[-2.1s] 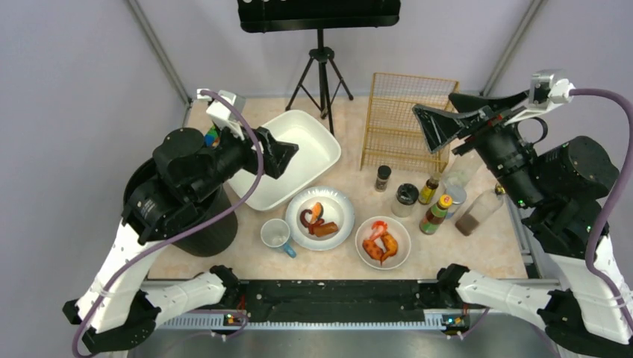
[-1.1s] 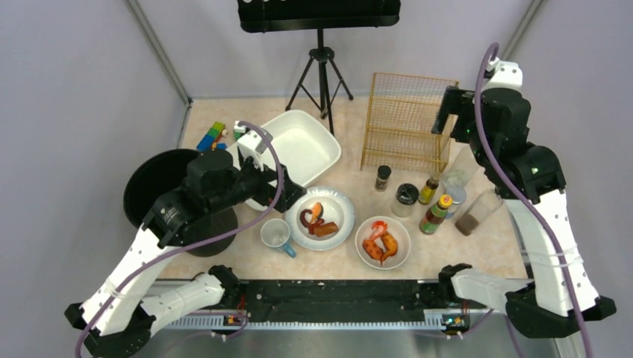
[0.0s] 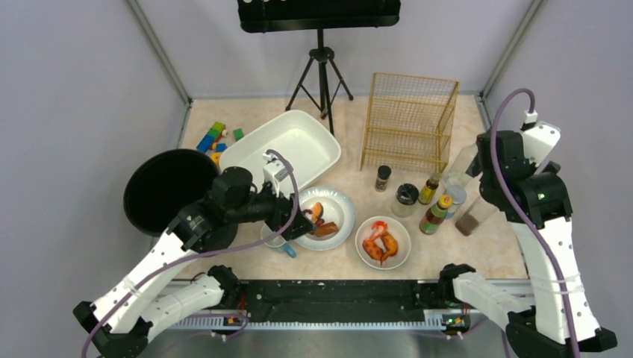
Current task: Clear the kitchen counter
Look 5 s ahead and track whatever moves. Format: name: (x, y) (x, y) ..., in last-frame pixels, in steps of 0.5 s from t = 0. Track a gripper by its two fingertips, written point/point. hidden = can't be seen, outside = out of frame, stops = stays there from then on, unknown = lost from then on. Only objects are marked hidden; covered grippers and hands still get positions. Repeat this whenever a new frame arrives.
glass bottle with dark sauce: (481, 211) (481, 211) (481, 211) (481, 211) (486, 204) (495, 175) (472, 150) (440, 124) (434, 91) (440, 75) (440, 66)
robot's right gripper: (488, 166)/(524, 185) (489, 176)/(523, 196) (491, 183)/(516, 199) (497, 185)/(508, 192) (503, 183)/(515, 189) (537, 142)/(551, 151) (513, 116)/(526, 123) (460, 84)/(472, 89) (449, 46)/(462, 49) (455, 24)/(468, 25) (452, 15)/(465, 16)

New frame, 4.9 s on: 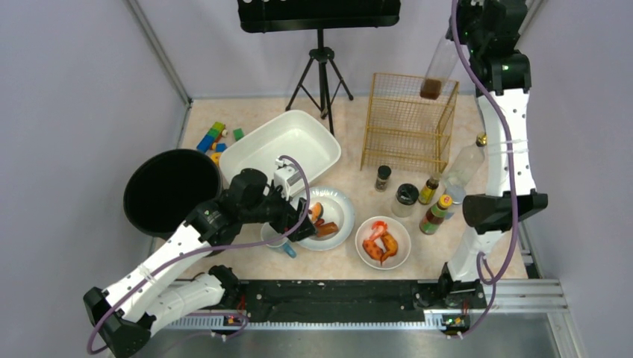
glass bottle with dark sauce: (440, 66) (437, 70) (437, 84) (436, 99) (435, 104) stops
robot's right gripper: (452, 17)/(465, 17) (446, 20)/(458, 20) (441, 57)/(452, 56) (446, 68)/(457, 68) (444, 76)/(454, 76) (439, 71)/(464, 71) (443, 56)/(476, 59) (477, 78)/(512, 90) (468, 130)/(500, 143) (471, 133)/(500, 148) (472, 135)/(492, 147)

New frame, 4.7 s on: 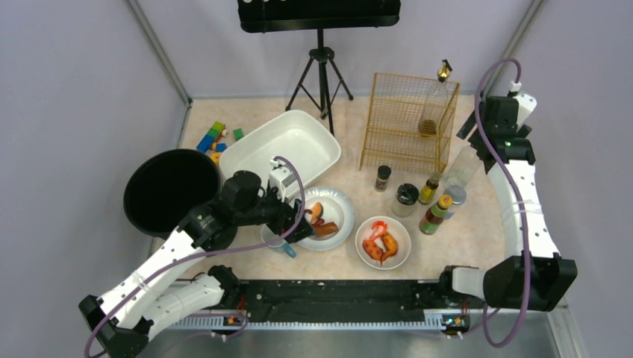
clear glass bottle with gold spout: (464, 166) (464, 166) (465, 165) (485, 130) (458, 105) (429, 86) (414, 73) (404, 69) (405, 85) (403, 100) (402, 104)
robot's right gripper: (471, 133)/(498, 147) (473, 140)/(487, 148) (476, 142)/(487, 147) (502, 104)/(514, 110) (493, 62)/(506, 66) (440, 49)/(451, 50) (411, 26)/(422, 23) (395, 28)/(405, 24) (396, 38)/(406, 34) (402, 67)/(411, 64) (401, 74)/(410, 71)

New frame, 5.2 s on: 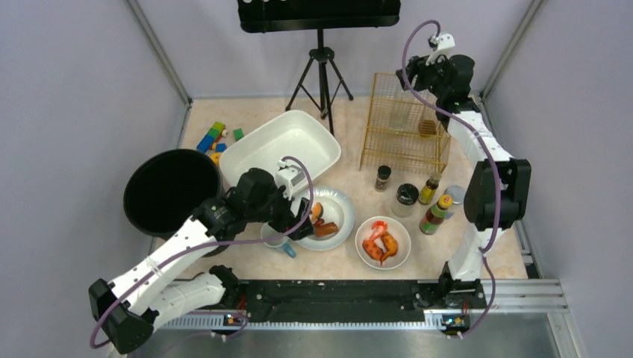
green-labelled sauce bottle with yellow cap: (435, 216) (435, 216) (435, 216) (435, 216) (435, 216) (435, 216) (435, 216) (435, 210) (436, 175) (441, 134) (441, 111)
robot's right gripper: (397, 72)/(414, 67) (401, 39)/(424, 31) (425, 61)/(459, 55) (429, 141)/(455, 144) (440, 190)/(462, 197) (438, 198)/(458, 204) (436, 198)/(447, 200) (439, 198)/(449, 201) (443, 150)/(454, 152) (444, 108)/(455, 110) (444, 87)/(455, 90)

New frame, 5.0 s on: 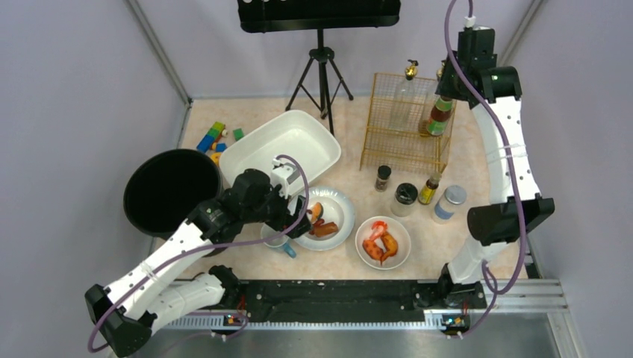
green-labelled sauce bottle with yellow cap: (440, 113) (438, 118) (433, 128) (430, 131) stops
small yellow-labelled bottle: (428, 190) (428, 190) (428, 190) (428, 190) (428, 190) (428, 190) (428, 190) (428, 190) (429, 187) (434, 175) (430, 137)
robot's right gripper: (443, 89)/(454, 91) (439, 103)/(449, 105) (434, 116)/(443, 119) (430, 109)/(453, 116) (443, 115)/(469, 122) (431, 168)/(453, 173) (427, 171)/(446, 176) (428, 174)/(442, 177) (430, 180)/(438, 181) (434, 174)/(442, 175) (437, 124)/(446, 125)

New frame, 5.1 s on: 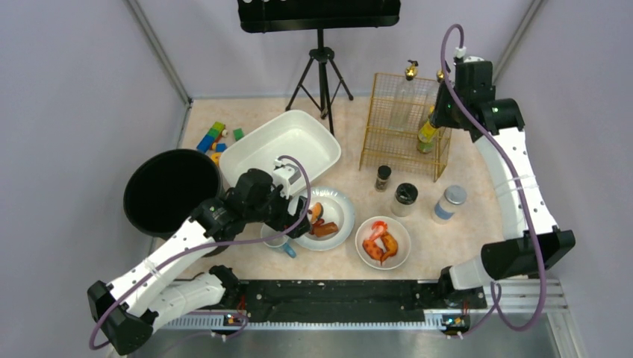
small yellow-labelled bottle: (429, 128) (418, 116) (413, 112) (412, 117) (416, 127) (425, 147) (428, 145) (427, 144) (427, 147) (426, 154) (425, 159)
robot's right gripper: (434, 116)/(443, 118) (420, 104)/(429, 105) (415, 101)/(423, 102) (412, 102)/(420, 103) (421, 115)/(430, 116) (427, 133)/(436, 134) (433, 126)/(441, 127) (432, 126)/(440, 127) (433, 119)/(441, 121) (428, 141)/(436, 143) (429, 144)/(437, 146)

